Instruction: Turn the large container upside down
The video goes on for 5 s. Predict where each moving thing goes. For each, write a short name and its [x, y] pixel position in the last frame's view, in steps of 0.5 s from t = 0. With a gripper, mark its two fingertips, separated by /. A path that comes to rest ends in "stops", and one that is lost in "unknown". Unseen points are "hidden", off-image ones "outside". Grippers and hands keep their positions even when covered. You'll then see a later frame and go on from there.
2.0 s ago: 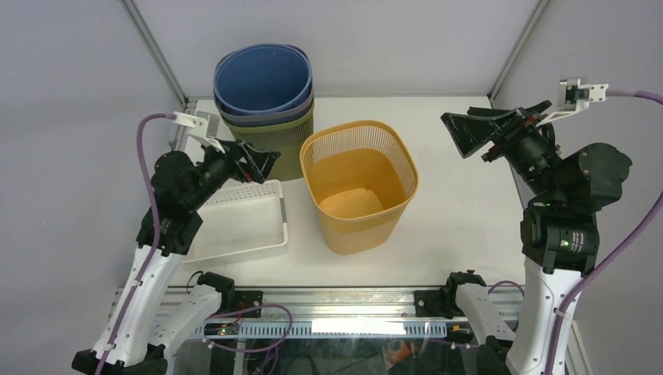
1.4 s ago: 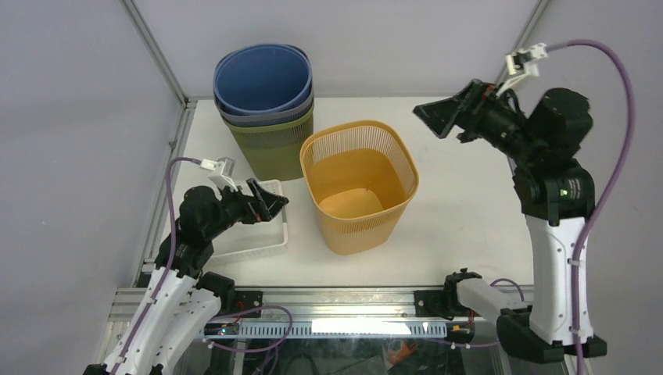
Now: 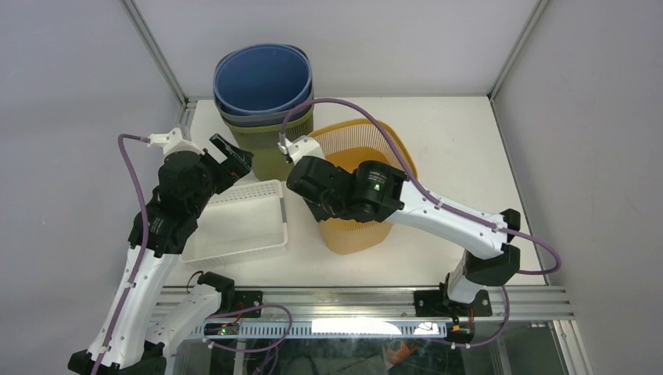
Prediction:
orange slotted basket: [358, 185] [369, 181] [370, 182] [358, 189] [360, 190] [359, 187] [362, 188] [374, 189] [391, 184] [408, 179] [405, 177]
robot's left gripper: [224, 171]/[250, 153] [251, 165]/[277, 153] [268, 164]/[291, 160] [270, 177]/[294, 174] [281, 182]/[305, 179] [292, 181]/[315, 178] [299, 180]/[322, 177] [316, 173]/[338, 172] [348, 151]/[372, 154] [422, 166]/[441, 177] [425, 162]/[445, 174]
robot's right gripper: [316, 200]/[316, 200] [379, 159]/[379, 159] [396, 168]/[396, 168] [402, 191]/[415, 199] [414, 175]/[432, 183] [403, 174]/[423, 180] [415, 182]/[422, 184] [429, 185]/[435, 187] [451, 191]/[456, 194] [446, 207]/[455, 213] [450, 185]/[467, 196]

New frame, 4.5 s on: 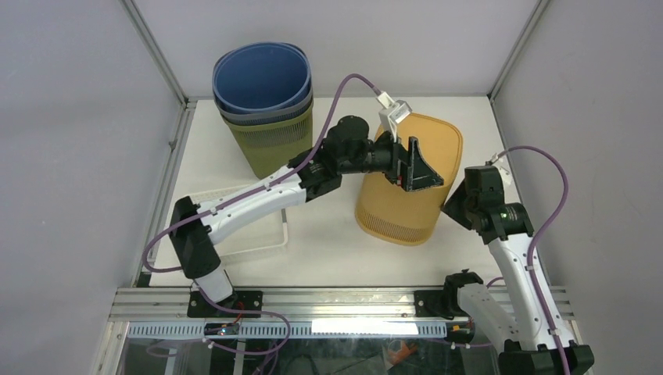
orange slotted basket: [409, 179] [405, 177] [405, 176] [408, 173] [423, 160] [447, 144] [467, 136] [488, 127] stops
robot's left gripper: [423, 167]/[442, 178] [425, 161]/[445, 174] [343, 102]/[369, 112] [332, 113]/[360, 116] [339, 120]/[368, 122] [339, 124]/[367, 127] [300, 102]/[334, 104] [286, 80]/[323, 81] [287, 86]/[310, 87] [285, 86]/[308, 88] [273, 80]/[297, 81]
robot's right gripper: [446, 208]/[455, 214] [450, 182]/[469, 193] [415, 170]/[432, 171] [369, 204]/[384, 197] [398, 170]/[424, 177] [370, 173]/[392, 177] [389, 139]/[415, 148] [367, 120]/[394, 123] [396, 160]/[426, 163] [402, 170]/[433, 174] [402, 172]/[432, 177]

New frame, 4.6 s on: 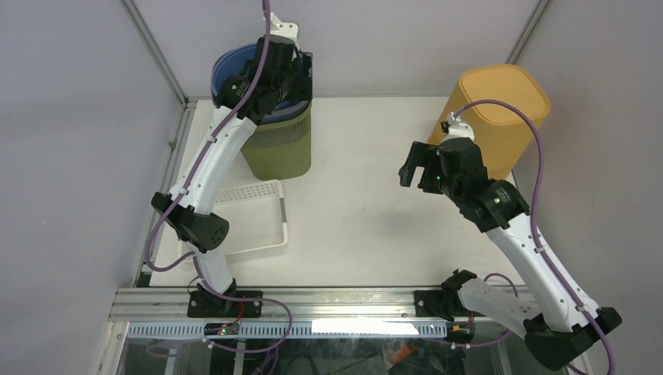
blue bucket: [263, 98] [263, 98] [263, 98] [251, 85] [236, 69] [232, 30] [317, 91] [375, 157] [376, 178] [376, 182] [376, 184]
robot's left gripper: [282, 85]/[306, 87] [274, 83]/[298, 84] [284, 92]/[300, 93] [292, 88]/[293, 89] [274, 54]/[275, 54] outside [324, 53]/[324, 54] [375, 130]/[376, 130] [375, 134]/[376, 134] [364, 133]/[364, 133] [359, 135]/[360, 135]
robot's right gripper: [402, 171]/[433, 175] [402, 173]/[433, 178] [402, 174]/[433, 178] [402, 175]/[433, 180] [401, 175]/[431, 180] [401, 173]/[431, 179] [479, 137]/[519, 151] [453, 168]/[490, 176] [406, 211]/[433, 215] [399, 211]/[423, 222] [410, 203]/[428, 220]

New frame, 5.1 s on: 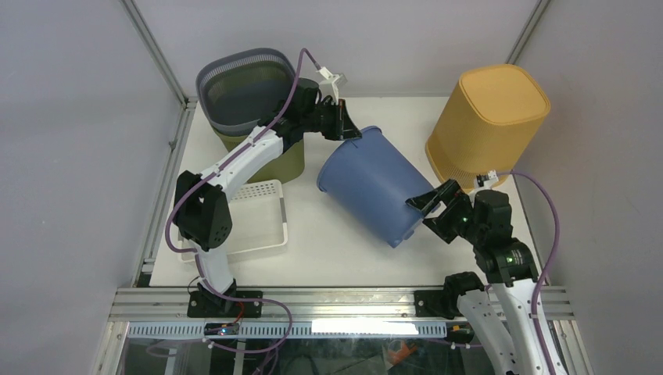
blue bucket: [376, 184] [375, 183] [377, 182] [378, 182] [378, 184] [380, 182] [395, 184] [410, 191] [406, 178] [417, 161] [418, 161]
robot's left gripper: [359, 135]/[360, 135] [359, 135]/[360, 135] [359, 133]/[359, 134] [361, 136]/[362, 136] [361, 137]/[362, 137] [362, 134]/[362, 135] [364, 131]/[365, 131] [385, 147]/[386, 147] [376, 164]/[377, 164] [368, 179]/[369, 179] [361, 150]/[378, 154]
robot's right gripper: [408, 201]/[424, 219] [406, 196]/[420, 216] [411, 190]/[427, 208] [419, 187]/[435, 206] [413, 194]/[428, 214] [415, 186]/[428, 207] [424, 153]/[434, 173] [422, 124]/[428, 141] [415, 122]/[429, 136] [434, 142]/[462, 151] [428, 157]/[457, 165]

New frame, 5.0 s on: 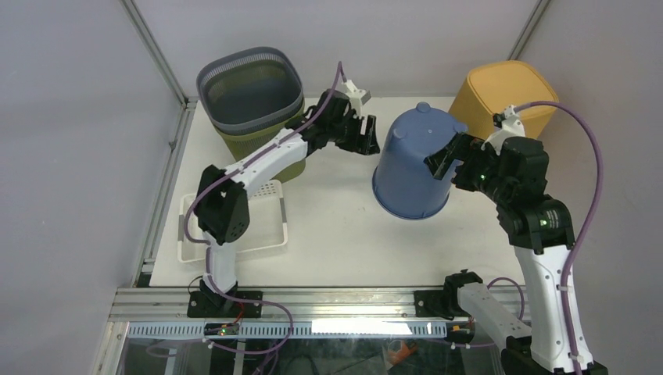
blue bucket: [418, 161] [415, 154] [403, 123] [401, 116] stops
grey slotted basket: [254, 107] [254, 107] [254, 107] [254, 107] [241, 118] [266, 130] [300, 132] [302, 131] [302, 131] [290, 111] [265, 71]
green slotted basket: [258, 123] [258, 123] [258, 123] [258, 123] [248, 134] [274, 143] [307, 145] [309, 145] [310, 145] [306, 140] [299, 128]
robot's left gripper: [362, 146]/[379, 151] [332, 89]/[362, 98] [281, 92]/[316, 97] [269, 102]/[300, 109] [281, 105]/[282, 106] [306, 105]/[308, 105] [341, 105]/[342, 105] [342, 106]/[343, 107] [348, 108]/[349, 109] [344, 93]/[345, 94] [316, 63]/[317, 64]
robot's right gripper: [427, 158]/[456, 166] [410, 176]/[436, 185] [391, 123]/[415, 134] [406, 140]/[432, 150] [414, 162]/[440, 172] [361, 154]/[384, 163] [329, 145]/[349, 157] [327, 129]/[346, 144] [335, 132]/[349, 150] [339, 134]/[350, 154] [327, 123]/[338, 143]

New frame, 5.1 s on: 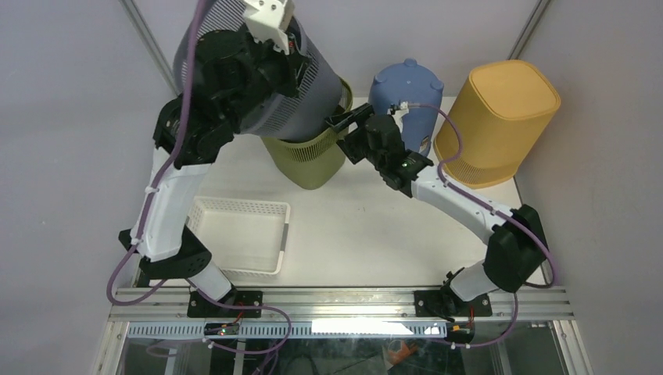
grey slotted basket: [262, 66] [239, 65] [240, 68] [266, 83] [325, 143] [361, 179] [374, 199] [380, 206] [377, 207] [375, 209] [371, 207]
green slotted basket: [298, 126] [278, 114] [264, 111] stops
robot's left gripper: [310, 57]/[311, 58] [257, 31]/[258, 31] [247, 45]/[249, 46] [255, 51]/[257, 51] [345, 89]/[345, 90] [363, 136]/[364, 136] [350, 144]/[351, 144] [354, 160]/[354, 160] [346, 154]/[364, 142] [337, 142]/[365, 141] [305, 167]/[334, 169]
robot's right gripper: [326, 121]/[337, 141] [303, 101]/[315, 121] [306, 93]/[324, 112] [376, 95]/[395, 111] [441, 136]/[468, 141] [434, 161]/[469, 172] [423, 174]/[457, 183] [422, 182]/[454, 195] [428, 208]/[459, 224] [414, 210]/[440, 227] [416, 211]/[434, 226]

